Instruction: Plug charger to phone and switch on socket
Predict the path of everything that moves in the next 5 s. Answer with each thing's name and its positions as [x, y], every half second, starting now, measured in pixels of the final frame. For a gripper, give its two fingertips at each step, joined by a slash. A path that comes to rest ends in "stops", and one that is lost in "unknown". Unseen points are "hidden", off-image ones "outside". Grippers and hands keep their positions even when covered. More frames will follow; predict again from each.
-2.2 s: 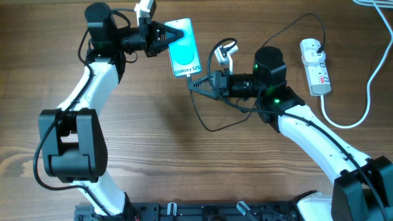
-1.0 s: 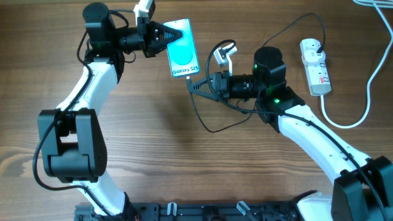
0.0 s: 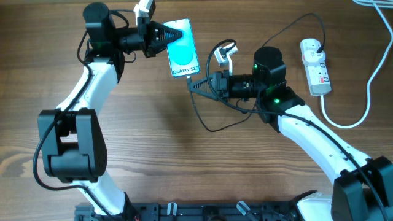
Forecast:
Galaxy S25 phone with turquoise screen: [182, 48] [183, 48] [183, 48] [185, 47] [187, 48] [186, 48] [186, 52] [188, 58] [188, 61] [186, 67] [203, 46]
black charger cable plug: [189, 82] [189, 82] [189, 82] [191, 81] [194, 81] [192, 82] [192, 86] [193, 90] [193, 94] [190, 100] [210, 81]
robot's left gripper: [181, 36]/[181, 36] [182, 36]/[182, 36] [183, 37]/[183, 36] [183, 36]/[183, 36] [189, 38]/[189, 38] [185, 37]/[185, 37] [188, 38]/[188, 38] [188, 47]/[188, 46] [190, 48]/[190, 48] [186, 54]/[186, 54] [198, 45]/[198, 45]
robot's right gripper: [190, 88]/[190, 88] [190, 88]/[190, 88] [189, 88]/[189, 88] [192, 85]/[192, 85] [195, 85]/[196, 85] [188, 95]/[189, 95] [188, 95]/[188, 95] [189, 100]/[189, 100] [189, 103]/[189, 103] [192, 103]/[198, 104] [249, 76]/[260, 77]

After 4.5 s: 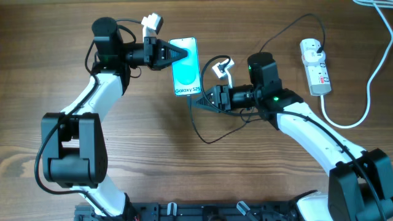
Galaxy S25 phone with turquoise screen: [185, 67] [204, 45] [224, 68] [219, 82] [209, 92] [207, 97] [209, 99] stops
black charger cable plug: [189, 100] [211, 79] [229, 99] [221, 111] [211, 119] [208, 123] [210, 125] stops
robot's left gripper: [187, 55]/[186, 55] [198, 41]/[198, 41] [225, 56]/[225, 56] [206, 85]/[207, 85] [209, 85]/[209, 85] [208, 92]/[212, 91] [203, 95]/[207, 92] [194, 92]/[200, 88] [136, 57]/[141, 53] [84, 129]/[96, 129] [78, 205]/[112, 204]
robot's right gripper: [193, 103]/[199, 103] [253, 77]/[264, 79] [279, 105]/[301, 111] [278, 108]/[301, 117] [269, 108]/[292, 120] [267, 112]/[289, 126] [269, 115]/[291, 130] [268, 113]/[292, 129] [271, 100]/[290, 113] [275, 102]/[290, 112] [278, 109]/[295, 121]

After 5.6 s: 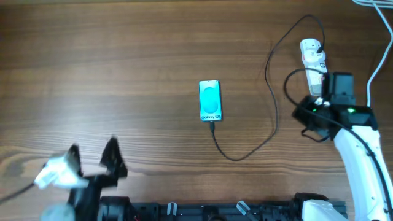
robot's left gripper: [78, 143]/[113, 136] [97, 130]/[127, 121] [97, 130]/[127, 121] [98, 132]/[128, 123] [97, 132]/[127, 123] [101, 142]/[131, 133] [105, 159]/[134, 149] stops
robot's right gripper: [303, 114]/[303, 114] [335, 85]/[335, 85] [332, 63]/[332, 63] [327, 60]/[327, 60] [322, 64]/[323, 64] [308, 85]/[308, 85] [344, 102]/[372, 118] [346, 165]/[386, 184] [304, 101]/[337, 101] [286, 112]/[314, 112] [288, 111]/[316, 113]

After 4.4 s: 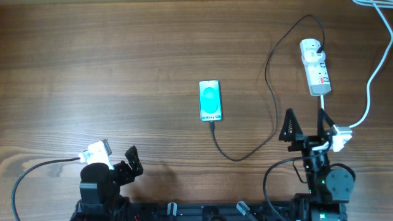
robot's left gripper: [105, 159]/[134, 149] [105, 159]/[134, 149] [105, 159]/[134, 149] [98, 129]/[127, 121] [104, 119]/[135, 116] stops

